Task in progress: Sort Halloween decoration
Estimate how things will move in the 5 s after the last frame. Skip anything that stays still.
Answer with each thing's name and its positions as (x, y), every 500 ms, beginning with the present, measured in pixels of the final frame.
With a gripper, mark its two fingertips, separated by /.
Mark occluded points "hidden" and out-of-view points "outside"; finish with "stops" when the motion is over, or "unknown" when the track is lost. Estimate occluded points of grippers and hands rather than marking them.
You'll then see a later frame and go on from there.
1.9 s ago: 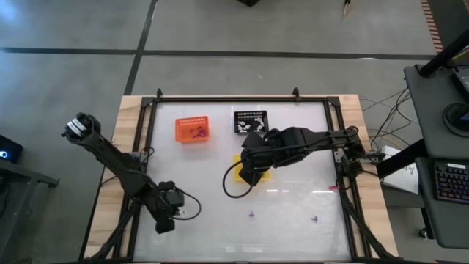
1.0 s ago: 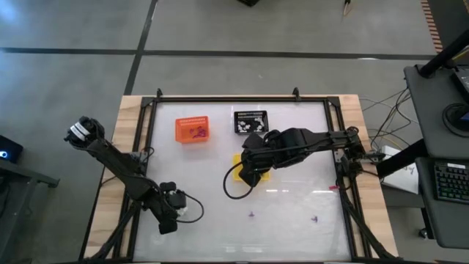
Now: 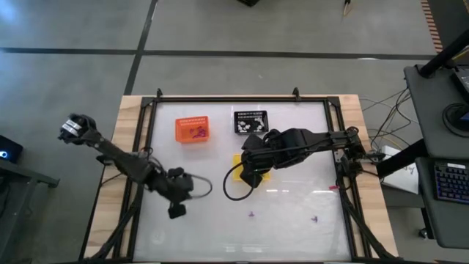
black toy spider: hidden (215, 170) (222, 166) (222, 163) (222, 161) hidden hidden (220, 160) (234, 155) (243, 154) hidden
robot's left gripper: (190, 200)/(190, 200) (214, 169)/(214, 169) (224, 155)/(224, 155) (217, 154)/(217, 154) (218, 156)/(218, 160) (221, 155)/(220, 160) (220, 159)/(219, 161) (218, 161)/(218, 161) (229, 153)/(229, 153) (240, 155)/(240, 155) (242, 159)/(241, 161)
robot's right gripper: (252, 161)/(255, 156) (251, 154)/(255, 149) (256, 157)/(261, 153) (259, 159)/(265, 157) (259, 158)/(264, 156) (259, 156)/(264, 153) stops

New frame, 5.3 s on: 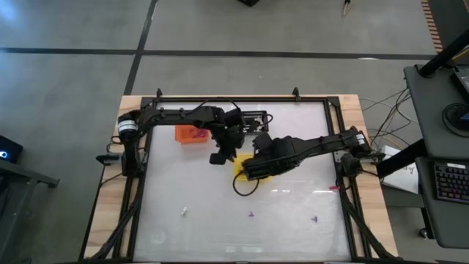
robot's left gripper: (236, 158)/(235, 161) (214, 166)/(212, 169) (204, 155)/(203, 159) (199, 145)/(198, 149) (199, 146)/(199, 150) (200, 147)/(199, 150) (199, 147)/(199, 150) (197, 147)/(196, 151) (193, 137)/(192, 141) (184, 130)/(184, 134) (179, 122)/(179, 126)
robot's right gripper: (261, 155)/(266, 151) (274, 184)/(279, 180) (304, 206)/(310, 206) (309, 214)/(315, 215) (316, 219)/(322, 220) (318, 219)/(322, 219) (320, 220)/(320, 220) (318, 225)/(318, 225) (286, 209)/(286, 209) (264, 182)/(264, 182) (239, 154)/(239, 154)

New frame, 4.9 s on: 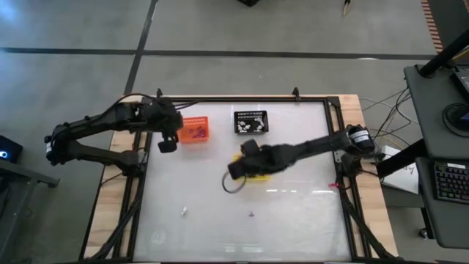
small purple decoration: hidden hidden hidden hidden (206, 121) (201, 125) (196, 128) stops
robot's left gripper: (180, 123)/(180, 127) (175, 116)/(176, 120) (173, 113)/(175, 117) (172, 111)/(174, 114) (173, 110)/(175, 113) (173, 110)/(175, 113) (173, 110)/(175, 113) (173, 110)/(175, 113) (174, 112)/(177, 115) (180, 126)/(182, 129) (178, 153)/(179, 156)
robot's right gripper: (243, 159)/(243, 159) (228, 135)/(228, 135) (215, 125)/(215, 125) (209, 123)/(209, 123) (208, 120)/(208, 120) (199, 124)/(199, 124) (197, 128)/(197, 128) (198, 127)/(198, 127) (198, 124)/(200, 121) (220, 124)/(221, 120) (230, 136)/(233, 132)

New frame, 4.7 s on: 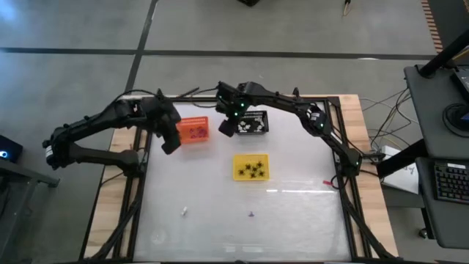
small white decoration: (184, 212) (184, 212) (184, 212) hidden hidden hidden hidden hidden (200, 174) (208, 158) (217, 133)
robot's left gripper: (179, 132)/(181, 136) (176, 164)/(177, 168) (176, 188)/(177, 192) (183, 199)/(185, 203) (186, 210)/(188, 214) (181, 208)/(184, 212) (178, 212)/(179, 214) (180, 213)/(180, 213) (195, 189)/(195, 189) (207, 156)/(207, 156) (217, 133)/(217, 133)
robot's right gripper: (226, 130)/(228, 126) (232, 130)/(235, 126) (240, 113)/(244, 110) (240, 119)/(244, 115) (243, 120)/(246, 115) (243, 121)/(247, 116) (243, 121)/(247, 116) (243, 121)/(247, 116) (246, 129)/(250, 124) (252, 123)/(257, 118) (254, 112)/(260, 107)

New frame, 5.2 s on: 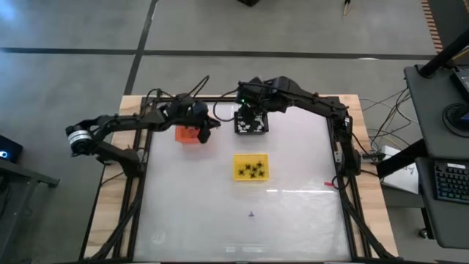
small white decoration: (221, 125) (232, 114) (240, 114) (243, 115) (244, 122) (243, 124) hidden (243, 124) stops
robot's left gripper: (220, 125)/(220, 125) (232, 114)/(232, 114) (239, 114)/(239, 114) (242, 112)/(242, 113) (242, 113)/(243, 116) (228, 114)/(228, 118) (202, 113)/(201, 119) (186, 116)/(186, 122) (182, 122)/(182, 127) stops
robot's right gripper: (258, 103)/(263, 98) (266, 91)/(271, 87) (267, 89)/(273, 85) (268, 88)/(273, 84) (269, 87)/(274, 83) (262, 101)/(266, 96) (257, 152)/(260, 146) (257, 184)/(262, 179) (247, 212)/(250, 206) (252, 214)/(253, 208) (251, 218)/(253, 211)

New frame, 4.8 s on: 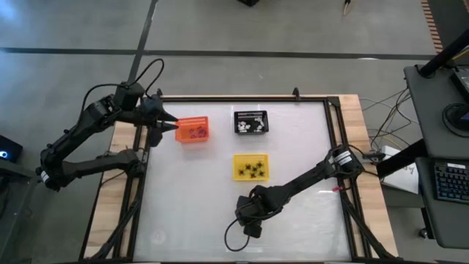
robot's left gripper: (178, 121)/(178, 126) (178, 121)/(179, 126) (178, 121)/(178, 126) (177, 118)/(178, 124) (175, 115)/(177, 121) (175, 115)/(177, 120) (176, 113)/(178, 118) (177, 112)/(179, 117) (177, 112)/(179, 117) (175, 113)/(176, 119) (162, 116)/(164, 122)
robot's right gripper: (251, 218)/(252, 211) (252, 218)/(253, 212) (251, 217)/(251, 217) (233, 206)/(233, 206) (216, 166)/(216, 166) (204, 135)/(204, 134) (202, 125)/(202, 125) (200, 128)/(200, 128) (199, 126)/(201, 124) (219, 129)/(221, 127) (239, 141)/(241, 138)

